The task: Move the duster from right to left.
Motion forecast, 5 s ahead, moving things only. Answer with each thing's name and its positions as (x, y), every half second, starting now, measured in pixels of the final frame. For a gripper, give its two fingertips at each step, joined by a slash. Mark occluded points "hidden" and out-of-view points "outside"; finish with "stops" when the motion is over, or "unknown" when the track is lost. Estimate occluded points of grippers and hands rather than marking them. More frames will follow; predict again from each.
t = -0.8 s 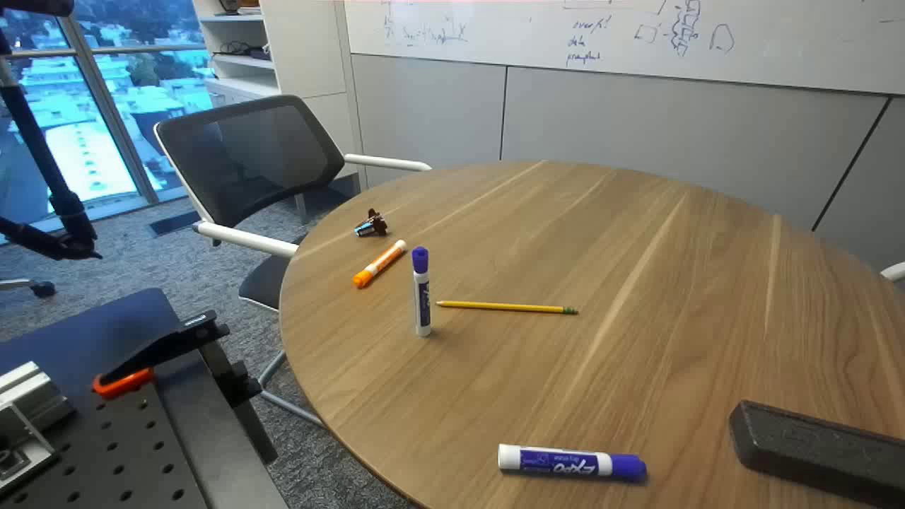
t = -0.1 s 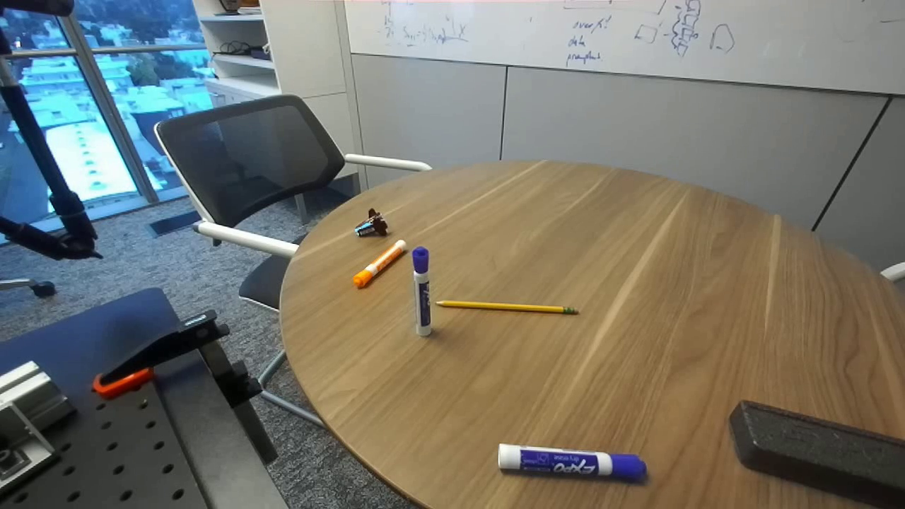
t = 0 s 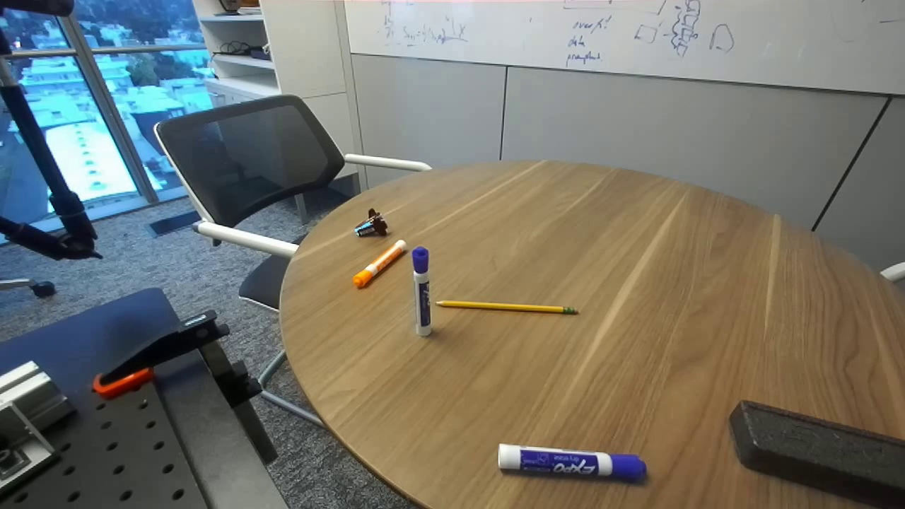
black whiteboard duster: (831, 455) (831, 455) (831, 455) (834, 456) (836, 456) (837, 452) (836, 432) (809, 371) (679, 295) (550, 219) (498, 224)
gripper: outside outside outside/(739, 242) (853, 398)/(751, 326) (884, 484)/(792, 402) (857, 502)/(779, 423) (829, 490)/(781, 440) (812, 393)/(789, 374) (683, 248)/(666, 239) (545, 214)/(532, 208) (487, 246)/(476, 241)

